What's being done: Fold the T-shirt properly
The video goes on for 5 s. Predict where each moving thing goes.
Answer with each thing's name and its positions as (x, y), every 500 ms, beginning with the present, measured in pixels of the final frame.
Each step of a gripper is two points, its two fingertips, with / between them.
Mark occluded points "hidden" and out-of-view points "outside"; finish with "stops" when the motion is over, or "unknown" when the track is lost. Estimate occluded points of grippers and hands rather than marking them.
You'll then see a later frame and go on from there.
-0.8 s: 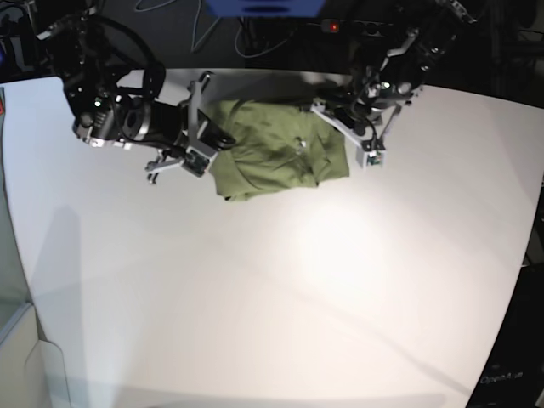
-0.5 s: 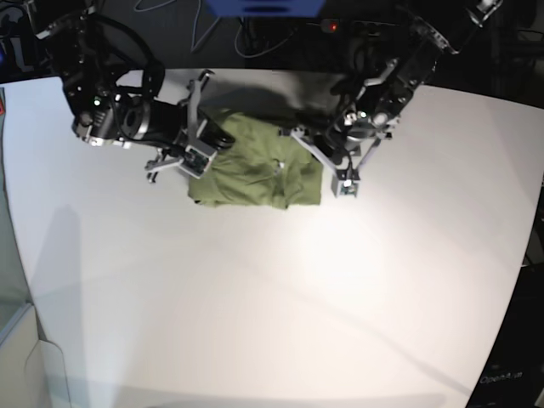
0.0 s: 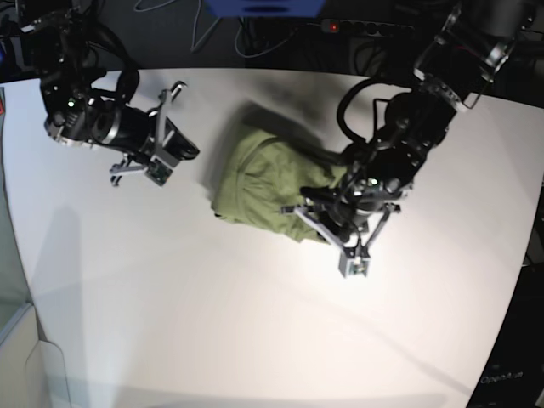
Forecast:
green T-shirt: (276, 185) (277, 187) (278, 188) (279, 190) (272, 202) (265, 212) (256, 211) (253, 211) (253, 211) (253, 211) (238, 205)
robot's left gripper: (328, 237)/(325, 237) (337, 174)/(335, 174) (355, 144)/(353, 144) (360, 181)/(358, 182) (347, 222)/(345, 222) (314, 248)/(312, 248) (296, 278)/(294, 278) (313, 262)/(311, 263) (314, 257)/(312, 257) (295, 257)/(293, 257) (275, 259)/(273, 259)
robot's right gripper: (198, 157)/(197, 158) (189, 188)/(188, 189) (160, 238)/(159, 239) (198, 222)/(197, 223) (220, 176)/(219, 177) (234, 153)/(233, 154) (212, 142)/(211, 143) (161, 142)/(160, 143) (117, 139)/(116, 140) (69, 142)/(68, 143) (37, 131)/(36, 131)

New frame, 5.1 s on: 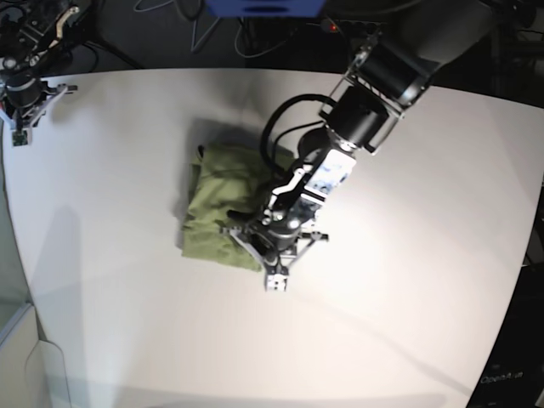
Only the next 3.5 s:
robot's left gripper: (267, 261)/(265, 261) (293, 259)/(291, 259) (356, 192)/(354, 192) (378, 98)/(376, 98) (378, 40)/(376, 40) (374, 13)/(373, 13) (365, 14)/(363, 13) (355, 42)/(353, 42)
robot's right gripper: (34, 128)/(33, 128) (28, 123)/(27, 123) (13, 92)/(12, 92) (3, 48)/(2, 47) (30, 7)/(29, 6) (96, 2)/(95, 2) (151, 14)/(150, 14) (165, 33)/(163, 33)

